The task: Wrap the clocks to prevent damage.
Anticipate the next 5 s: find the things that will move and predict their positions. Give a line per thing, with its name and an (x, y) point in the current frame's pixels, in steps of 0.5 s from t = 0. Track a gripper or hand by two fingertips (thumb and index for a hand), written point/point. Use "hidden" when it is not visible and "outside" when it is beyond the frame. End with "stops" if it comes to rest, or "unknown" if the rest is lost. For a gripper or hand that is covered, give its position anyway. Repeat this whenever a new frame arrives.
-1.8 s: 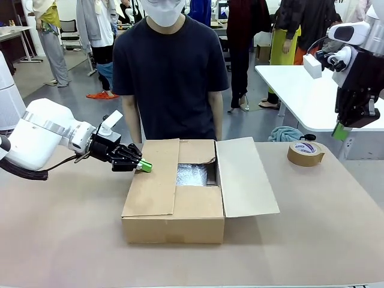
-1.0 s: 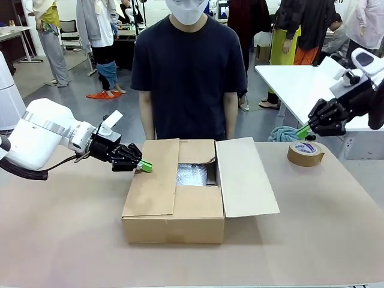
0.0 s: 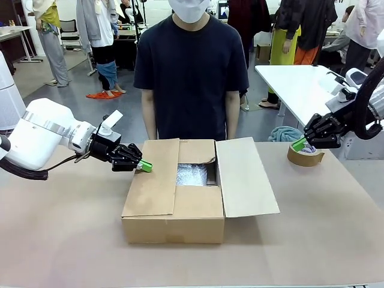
robot's right gripper: (294, 148)/(294, 149) (288, 155)/(288, 155) (281, 179)/(281, 179) (267, 185)/(267, 185) (257, 176)/(257, 176) (251, 157)/(251, 157) (237, 163)/(237, 163) (222, 164)/(222, 164) (212, 168)/(212, 168) (201, 176)/(201, 176) (203, 173)/(203, 173)

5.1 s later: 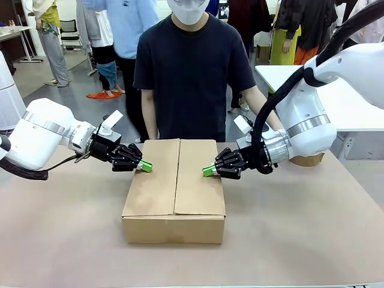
roll of brown packing tape: (305, 154) hidden (217, 106) (183, 119) (183, 143) (182, 139) (177, 143) (176, 149) stops
hand on the left: outside (169, 141)/(164, 148) (183, 96)/(184, 102) (179, 112)/(181, 119) (176, 132)/(177, 140) (173, 161)/(174, 170) (172, 197)/(172, 208) (174, 207)/(175, 223) (179, 207)/(177, 223) (183, 207)/(179, 223) (192, 205)/(180, 228)
hand on the right: (290, 143)/(300, 146) (277, 131)/(286, 134) (215, 98)/(206, 104) (187, 108)/(187, 114) (182, 127)/(188, 138) (179, 121)/(189, 133) (176, 125)/(166, 131) (176, 134)/(164, 138) (176, 135)/(165, 139) (177, 136)/(165, 141) (174, 130)/(165, 140)

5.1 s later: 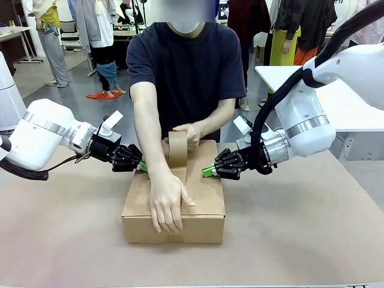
roll of brown packing tape: (178, 149) (176, 134) (176, 127) (177, 125) (178, 126) (178, 133) (179, 138) (186, 136) (204, 130) (262, 143) (303, 154)
hand on the left: (194, 205)/(181, 229) (194, 204)/(181, 229) (194, 205)/(181, 229) (193, 204)/(181, 228) (194, 204)/(181, 229) (195, 196)/(182, 219) (193, 165)/(186, 181) (186, 138)/(188, 150) (183, 140)/(187, 149) (169, 141)/(169, 149) (155, 143)/(151, 151)
hand on the right: (173, 129)/(165, 140) (175, 118)/(166, 127) (175, 112)/(166, 122) (175, 112)/(167, 119) (177, 115)/(168, 119) (178, 125)/(168, 127) (177, 128)/(171, 132) (182, 124)/(180, 131) (200, 119)/(194, 122) (252, 132)/(254, 134) (267, 143)/(275, 146)

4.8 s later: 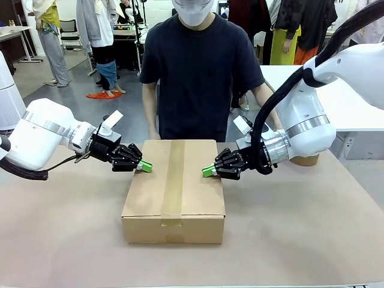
brown cardboard box: (175, 191) (175, 191) (175, 191) (175, 189) (175, 187) (175, 185) (201, 148) (236, 115) (278, 93) (299, 90) (316, 95)
hand on the left: (160, 142)/(155, 149) (148, 146)/(145, 154) (145, 145)/(141, 153) (146, 142)/(141, 152) (147, 139)/(141, 151) (148, 136)/(140, 151) (164, 112)/(162, 126) (194, 93)/(198, 105) (240, 85)/(253, 93) (272, 86)/(282, 92) (292, 92)/(304, 96)
hand on the right: (289, 142)/(298, 144) (235, 145)/(240, 150) (219, 145)/(223, 152) (216, 141)/(222, 152) (213, 137)/(221, 151) (209, 134)/(220, 150) (219, 109)/(227, 121) (232, 88)/(239, 93) (246, 75)/(253, 73) (256, 74)/(263, 72) (277, 76)/(283, 75)
robot's left gripper: (151, 169)/(151, 169) (139, 154)/(140, 154) (94, 118)/(94, 118) (88, 114)/(88, 114) (89, 115)/(89, 115) (89, 115)/(89, 115) (86, 118)/(90, 111) (85, 117)/(90, 110) (78, 119)/(89, 106) stops
robot's right gripper: (202, 174)/(202, 174) (212, 169)/(212, 169) (260, 113)/(260, 113) (266, 101)/(266, 101) (265, 103)/(265, 103) (265, 102)/(265, 103) (265, 98)/(267, 105) (267, 103)/(269, 110) (273, 100)/(278, 113) stops

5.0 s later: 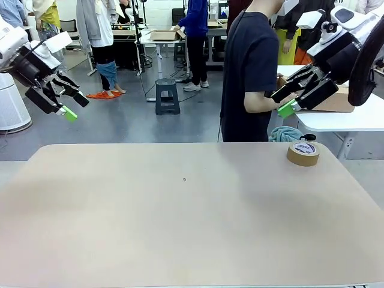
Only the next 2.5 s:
brown cardboard box: (316, 95) (334, 95) stops
hand on the left: (292, 92)/(304, 96) (317, 92)/(331, 99) (314, 95)/(329, 101) stops
hand on the right: (277, 76)/(283, 75) (287, 84)/(296, 80) (296, 84)/(299, 81) stops
robot's left gripper: (76, 119)/(88, 105) (85, 89)/(90, 83) (80, 98)/(83, 95) (61, 92)/(66, 86) (64, 97)/(69, 91) (64, 96)/(69, 91)
robot's right gripper: (274, 101)/(280, 115) (286, 82)/(279, 88) (308, 91)/(299, 93) (322, 84)/(313, 87) (319, 88)/(310, 91) (319, 88)/(310, 91)

